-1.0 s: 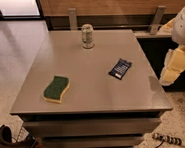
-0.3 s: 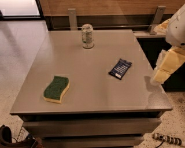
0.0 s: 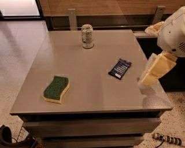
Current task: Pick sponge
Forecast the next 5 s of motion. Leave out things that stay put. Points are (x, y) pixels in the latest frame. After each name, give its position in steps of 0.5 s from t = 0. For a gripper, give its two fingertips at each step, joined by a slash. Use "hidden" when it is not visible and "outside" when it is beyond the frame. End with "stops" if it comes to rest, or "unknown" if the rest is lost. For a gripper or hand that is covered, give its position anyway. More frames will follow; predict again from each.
green and yellow sponge: (57, 90) (57, 90) (57, 90) (57, 90) (57, 90) (57, 90) (57, 90) (56, 90) (54, 90) (53, 91) (51, 91)
robot gripper: (140, 86)/(145, 31) (106, 91)/(115, 39) (77, 94)/(92, 46) (73, 96)/(88, 49) (61, 101)/(77, 57) (55, 106)/(72, 62) (49, 110)/(67, 68) (47, 106)/(63, 72) (45, 102)/(60, 76) (44, 101)/(57, 77) (42, 101)/(55, 76)

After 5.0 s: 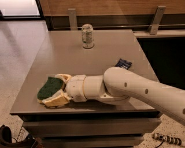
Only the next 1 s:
green and yellow sponge: (51, 91) (50, 81) (49, 70)
robot gripper: (42, 101)/(55, 76) (42, 92)/(54, 65) (42, 83)/(53, 54)

